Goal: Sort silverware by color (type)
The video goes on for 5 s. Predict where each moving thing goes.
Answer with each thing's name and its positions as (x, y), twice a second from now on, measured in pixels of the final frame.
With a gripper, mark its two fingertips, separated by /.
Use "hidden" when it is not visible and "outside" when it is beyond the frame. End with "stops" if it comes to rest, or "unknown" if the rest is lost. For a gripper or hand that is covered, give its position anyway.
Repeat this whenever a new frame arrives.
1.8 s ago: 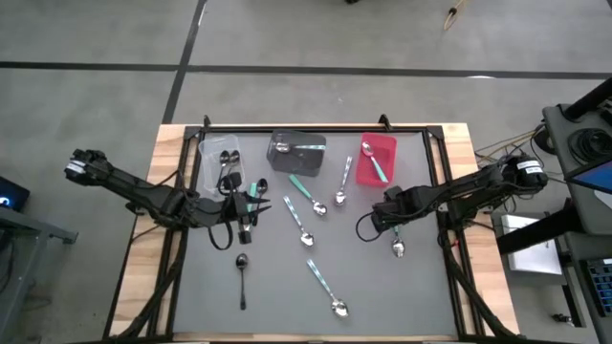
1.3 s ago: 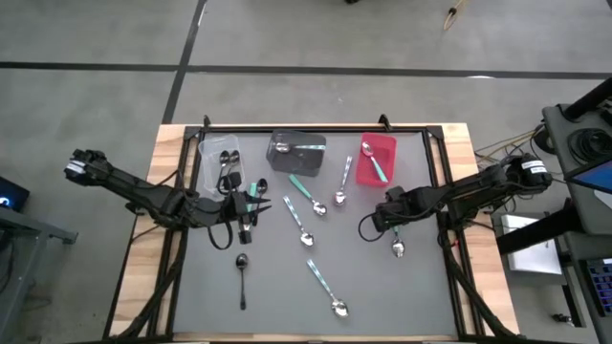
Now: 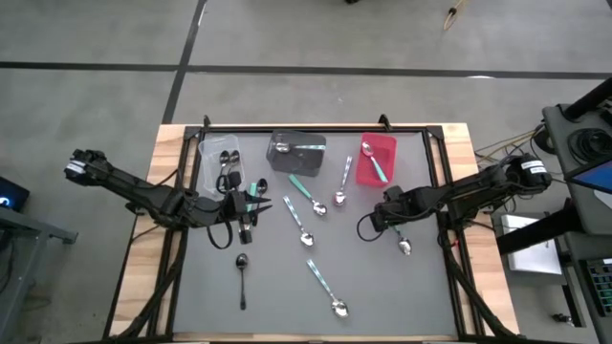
green-handled spoon: (394, 228) (378, 220) (356, 216) (341, 228) (338, 254) (328, 260) (320, 267) (318, 267) (317, 269) (324, 266) (317, 247)
robot's left gripper: (271, 200)/(272, 204) (274, 209)/(274, 213) (278, 215)/(278, 219) (290, 236)/(289, 240) (296, 250)/(295, 254) (282, 234)/(281, 237) (290, 227)/(286, 236) (306, 230)/(301, 244) (305, 238)/(304, 240) (304, 237)/(304, 237) (292, 220)/(292, 220)
robot's right gripper: (388, 217)/(391, 216) (371, 210)/(373, 208) (342, 205)/(343, 202) (341, 227)/(340, 223) (339, 266)/(339, 262) (336, 277)/(336, 274) (325, 282)/(325, 280) (323, 283)/(323, 281) (322, 284)/(322, 282) (320, 285)/(320, 278) (302, 245)/(304, 237)

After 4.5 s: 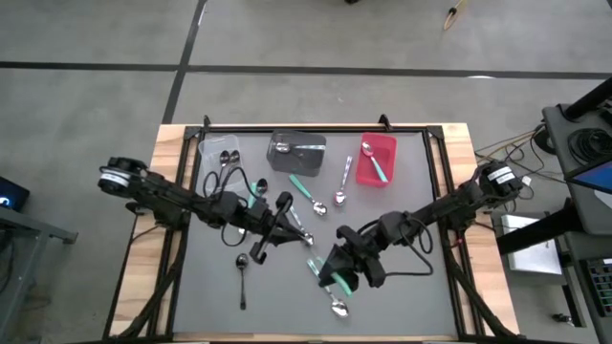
green-handled spoon: (324, 266) (317, 247) (298, 221) (293, 205) (293, 191) (298, 188) (302, 190) stops
robot's left gripper: (304, 237)/(304, 237) (292, 220)/(292, 220) (270, 199)/(270, 199) (261, 186)/(261, 186) (260, 175)/(260, 175) (272, 180)/(272, 180) (277, 182)/(277, 182) stops
robot's right gripper: (320, 285)/(320, 278) (302, 245)/(304, 237) (303, 237)/(305, 229) (307, 213)/(310, 206) (318, 202)/(323, 194) (308, 206)/(312, 197) (298, 198)/(302, 189) (300, 192)/(304, 183) stops

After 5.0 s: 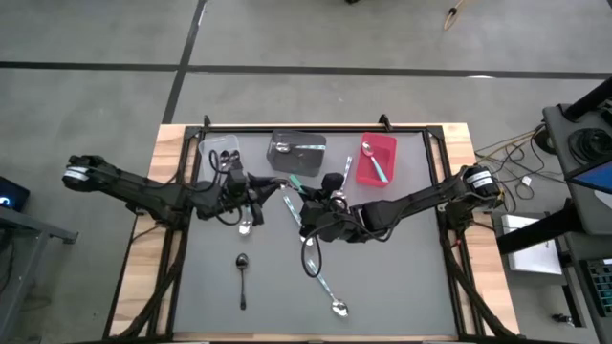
green-handled spoon: (304, 190) (321, 176) (337, 162) (361, 159) (373, 161) stops
robot's left gripper: (277, 178)/(280, 183) (261, 165)/(267, 176) (250, 159)/(257, 170) (249, 159)/(255, 170) (249, 159)/(255, 170) (249, 159)/(255, 170) (249, 159)/(255, 170) (248, 158)/(255, 169) (248, 158)/(255, 169) (248, 158)/(255, 169) (244, 171)/(250, 180)
robot's right gripper: (300, 189)/(301, 187) (312, 180)/(313, 178) (328, 160)/(329, 159) (361, 162)/(363, 161) (374, 156)/(376, 156) (379, 162)/(380, 162) (375, 162)/(377, 162) (374, 164)/(375, 164) (372, 162)/(376, 161) (369, 157)/(372, 156) (360, 160)/(362, 159)

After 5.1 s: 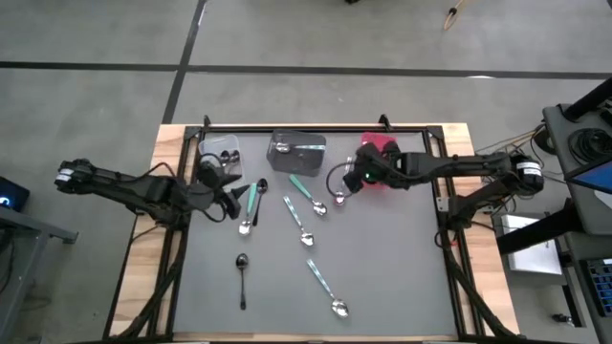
robot's left gripper: (242, 176)/(248, 185) (248, 208)/(253, 215) (248, 227)/(254, 234) (255, 230)/(262, 238) (257, 235)/(264, 243) (261, 228)/(265, 238) (276, 218)/(279, 229) (287, 219)/(288, 231) (301, 220)/(298, 231) stops
robot's right gripper: (357, 161)/(359, 160) (329, 172)/(331, 170) (326, 179)/(327, 177) (326, 179)/(327, 177) (323, 186)/(324, 184) (310, 196)/(311, 193) (312, 199)/(313, 197) (324, 200)/(325, 197) (332, 198)/(332, 196) stops

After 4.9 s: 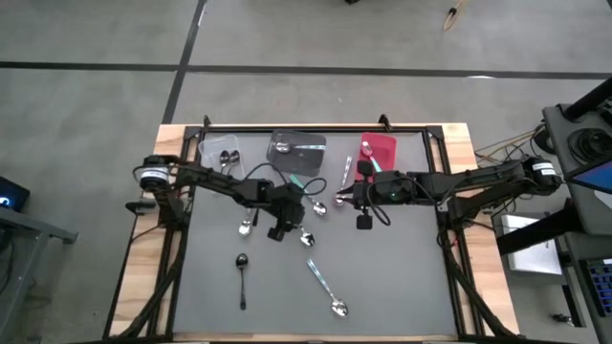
spoon with blue patterned handle: (298, 222) (298, 217) (298, 207) (289, 203) (279, 204) (272, 206) (266, 207) (259, 207) (257, 205) (260, 201) (261, 198)
robot's left gripper: (301, 218)/(296, 228) (300, 222)/(300, 223) (307, 211)/(306, 211) (295, 198)/(295, 198) (286, 204)/(287, 205) (285, 209)/(286, 210) (273, 203)/(274, 204) (262, 197)/(263, 198) (269, 205)/(269, 206) (268, 198)/(269, 199) (267, 193)/(267, 193)
robot's right gripper: (336, 197)/(336, 195) (336, 197)/(336, 194) (336, 197)/(336, 194) (334, 195)/(334, 193) (333, 195)/(333, 192) (333, 195)/(333, 192) (331, 193)/(331, 190) (318, 196)/(319, 193) (309, 203)/(310, 201) (304, 200)/(305, 198) (294, 194)/(295, 191)

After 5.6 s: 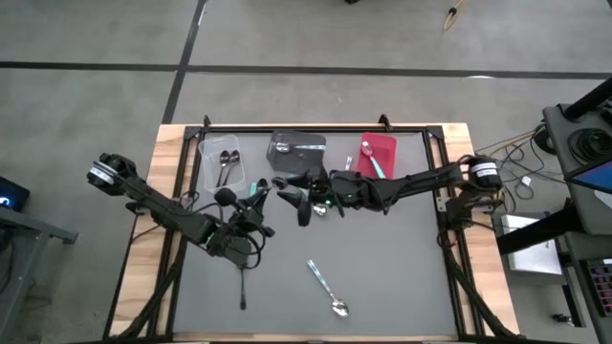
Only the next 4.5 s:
spoon with blue patterned handle: (260, 196) (260, 196) (262, 197) (272, 201) (285, 206) (293, 209) stops
robot's left gripper: (266, 190)/(266, 190) (265, 188)/(265, 189) (267, 190)/(268, 191) (273, 199)/(277, 205) (279, 226)/(280, 234) (276, 217)/(279, 224) (276, 209)/(280, 216) (283, 206)/(286, 212) stops
robot's right gripper: (277, 192)/(282, 181) (271, 181)/(274, 176) (274, 180)/(274, 179) (287, 189)/(287, 189) (291, 199)/(291, 199) stops

